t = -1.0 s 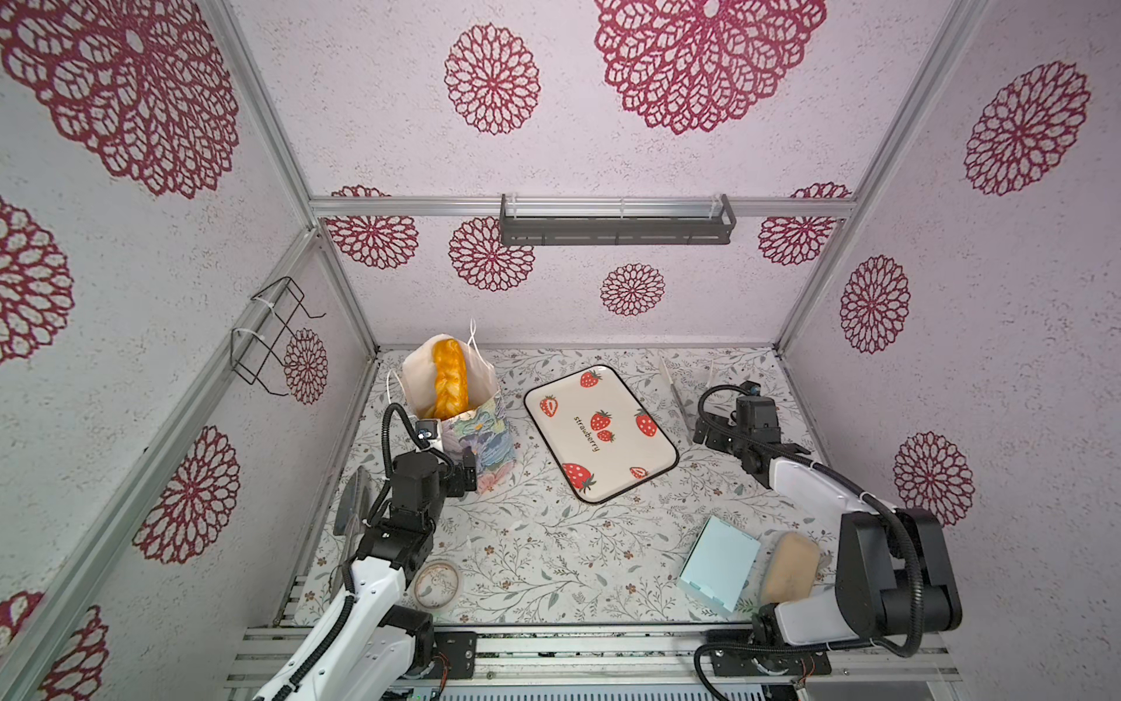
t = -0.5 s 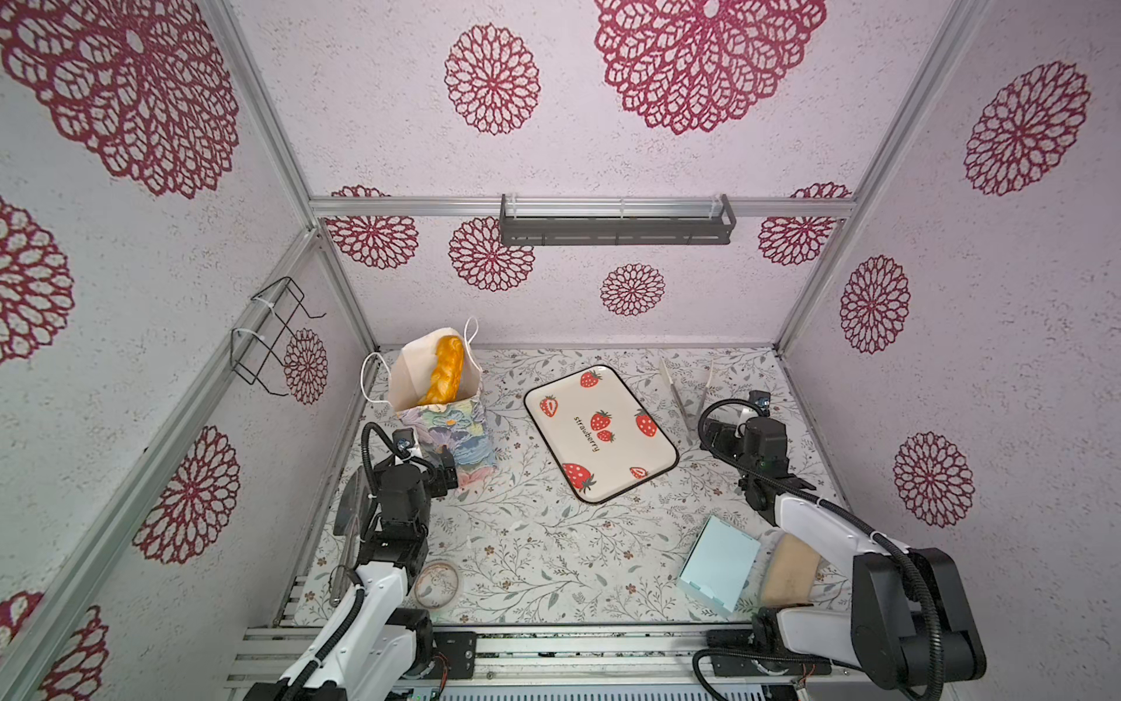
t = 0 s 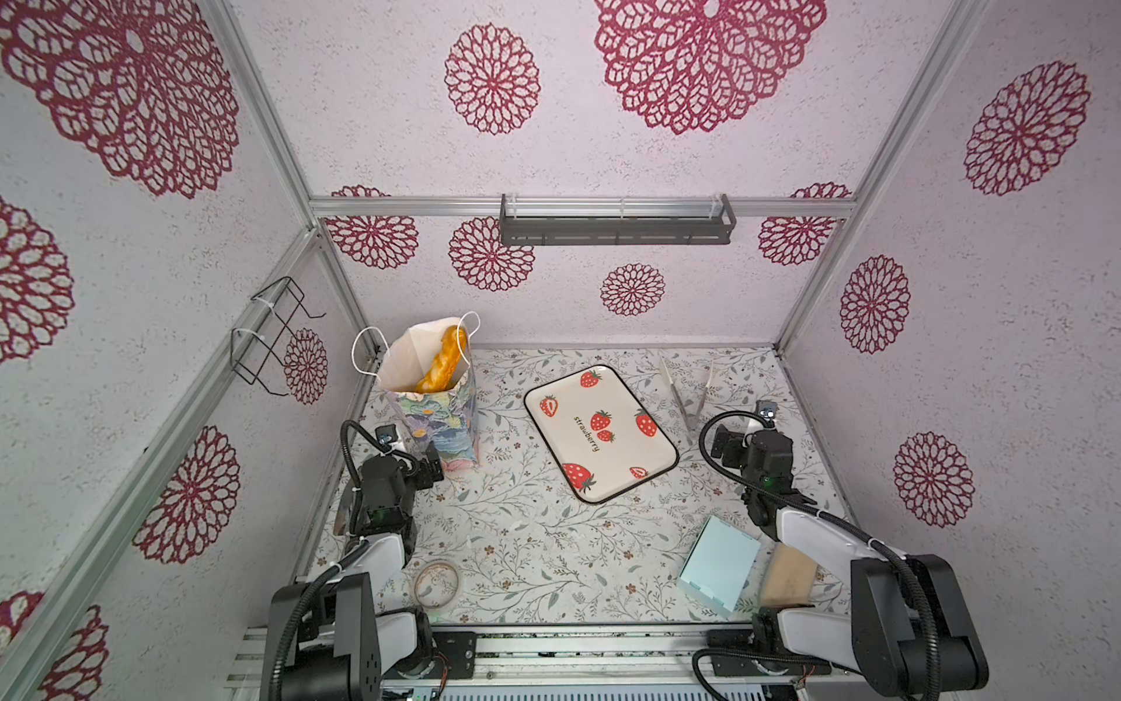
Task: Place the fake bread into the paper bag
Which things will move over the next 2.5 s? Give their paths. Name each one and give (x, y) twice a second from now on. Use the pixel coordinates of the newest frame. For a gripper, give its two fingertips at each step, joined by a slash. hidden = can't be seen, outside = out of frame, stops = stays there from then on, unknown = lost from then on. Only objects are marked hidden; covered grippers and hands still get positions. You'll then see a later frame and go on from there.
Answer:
colorful paper bag: (433, 398) (434, 389) (435, 385) (436, 382) (470, 344) (476, 333)
golden fake bread: (440, 375) (441, 368) (441, 365) (441, 363) (473, 323) (478, 315)
robot's left gripper: (387, 453)/(431, 445) (399, 431)/(440, 429) (407, 425)/(446, 426) (409, 424)/(448, 424) (447, 392)/(472, 397) (417, 435)/(455, 435)

